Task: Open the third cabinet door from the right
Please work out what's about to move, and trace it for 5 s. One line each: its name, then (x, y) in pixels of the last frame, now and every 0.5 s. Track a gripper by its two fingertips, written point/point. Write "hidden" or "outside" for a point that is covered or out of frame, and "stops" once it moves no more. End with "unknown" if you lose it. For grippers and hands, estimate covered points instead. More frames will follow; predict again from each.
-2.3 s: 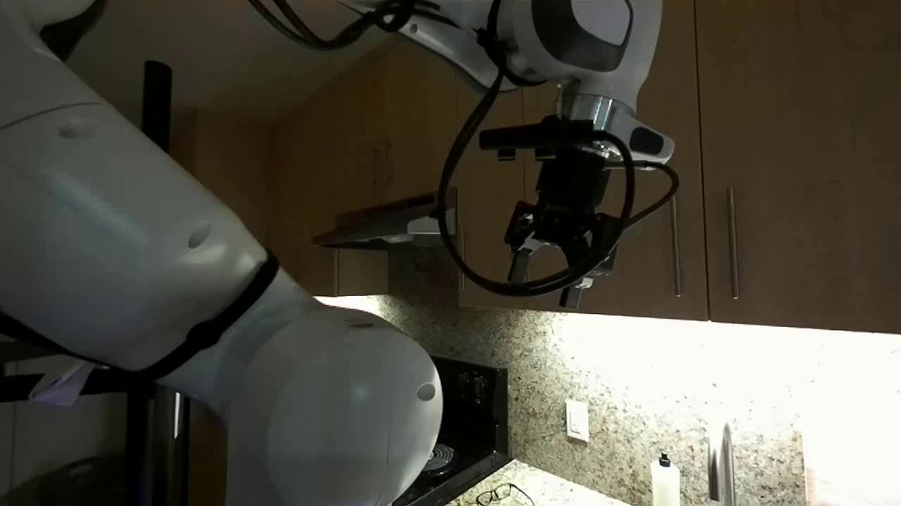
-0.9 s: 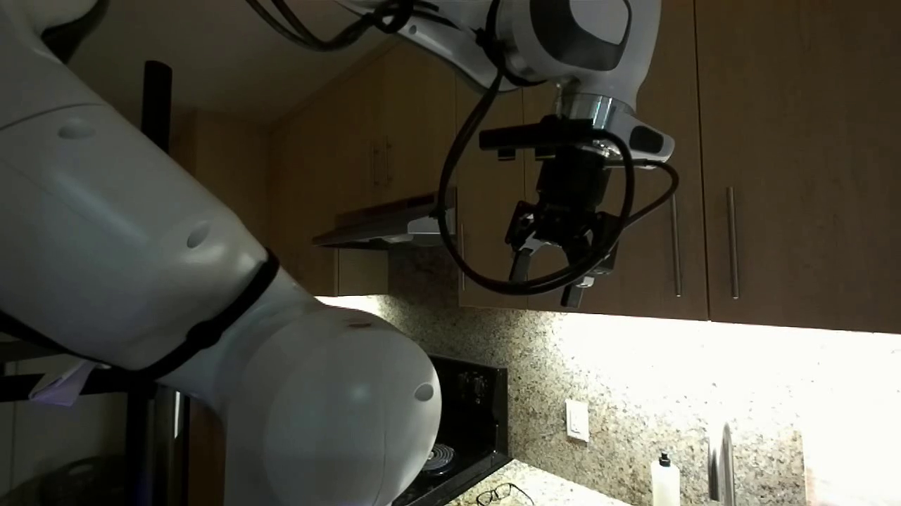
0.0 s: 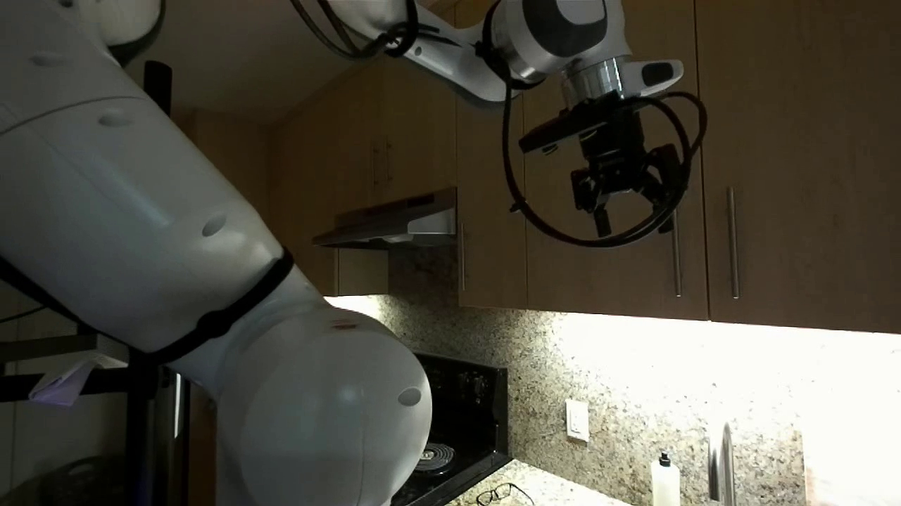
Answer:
gripper: (664, 233)/(608, 236) (694, 184)/(646, 195) (696, 169)/(654, 182) (696, 169)/(654, 182) (690, 161)/(653, 177) (708, 167)/(674, 185) (727, 168)/(696, 185) (742, 174)/(711, 190) (752, 187)/(720, 202) (760, 209)/(729, 222) (768, 220)/(736, 231)

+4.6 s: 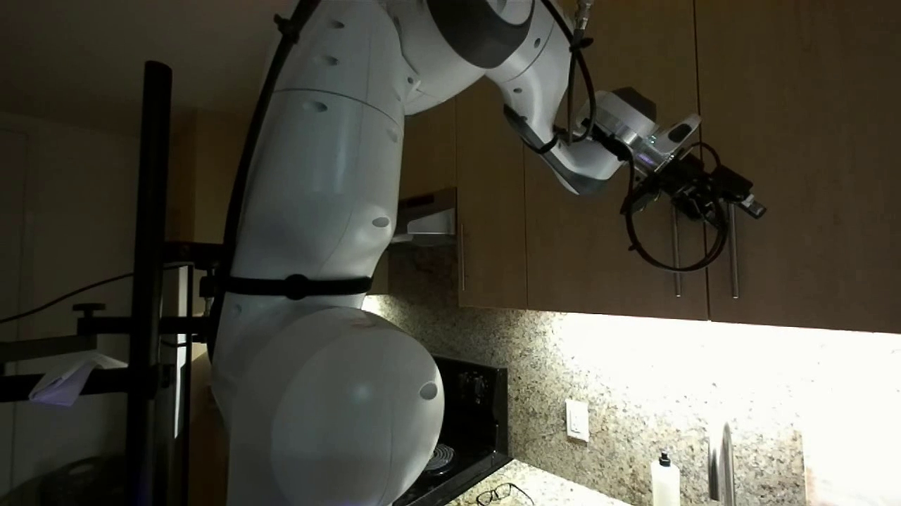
gripper: (760, 214)/(729, 226) (770, 220)/(738, 231) (771, 221)/(739, 231) (766, 223)/(740, 230) (763, 225)/(739, 230) (763, 224)/(739, 230) (764, 224)/(738, 229) (765, 224)/(737, 228) (766, 224)/(736, 227) (772, 225)/(740, 225) (782, 223)/(745, 223)

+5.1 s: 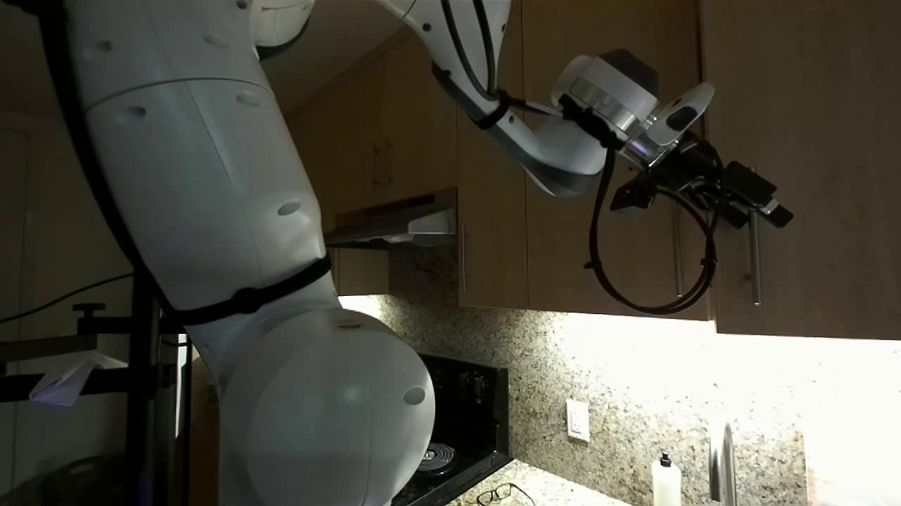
gripper: (785, 222)/(747, 223) (794, 217)/(751, 220) (791, 218)/(749, 222) (774, 221)/(734, 225) (729, 226)/(694, 233) (748, 217)/(712, 226) (783, 220)/(744, 229) stops

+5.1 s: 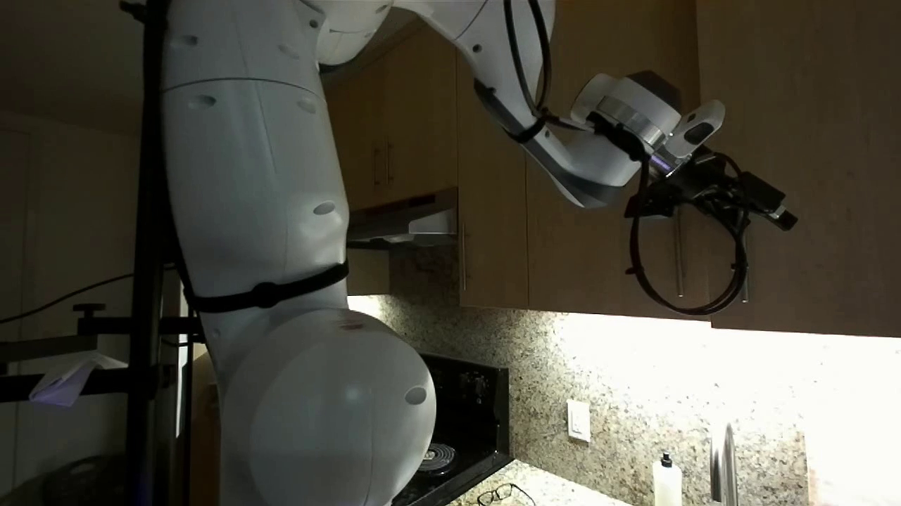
wooden cabinet door with metal bar handle: (802, 166) (804, 167) (807, 169) (809, 169) (809, 170) (809, 170) (813, 171) (818, 173) (825, 175) (839, 179) (883, 190)
gripper: (789, 225)/(748, 225) (805, 221)/(755, 223) (831, 216)/(767, 220) (852, 213)/(778, 217) (846, 215)/(772, 217) (844, 215)/(771, 218) (848, 221)/(775, 218) (876, 219)/(794, 214) outside/(813, 210) outside/(837, 206) outside

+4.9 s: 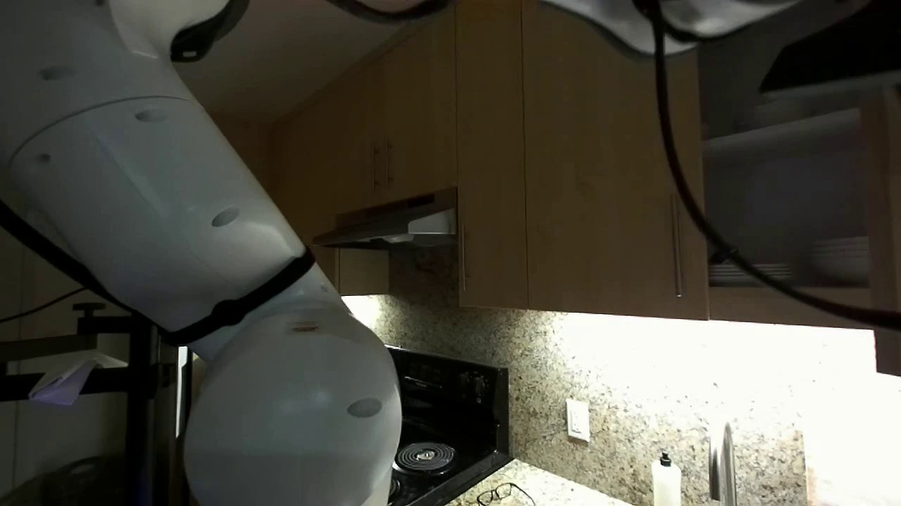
gripper: outside outside outside outside outside outside/(818, 93) (829, 54)/(733, 125) (773, 103)/(697, 153) (788, 117)/(717, 156) (863, 131)/(781, 165) outside/(828, 155)

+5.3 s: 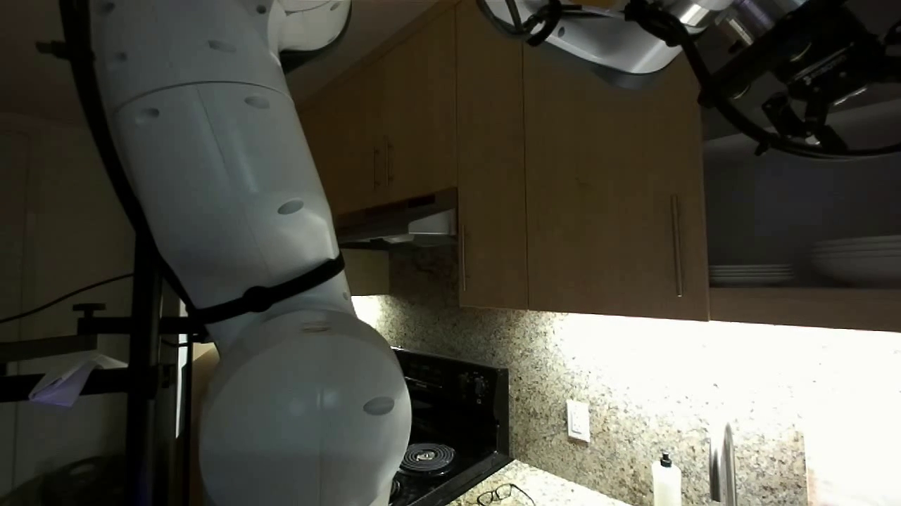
gripper: outside/(847, 151) outside outside outside outside outside outside outside outside/(838, 248) (867, 245)/(754, 264) (777, 238)/(682, 268)

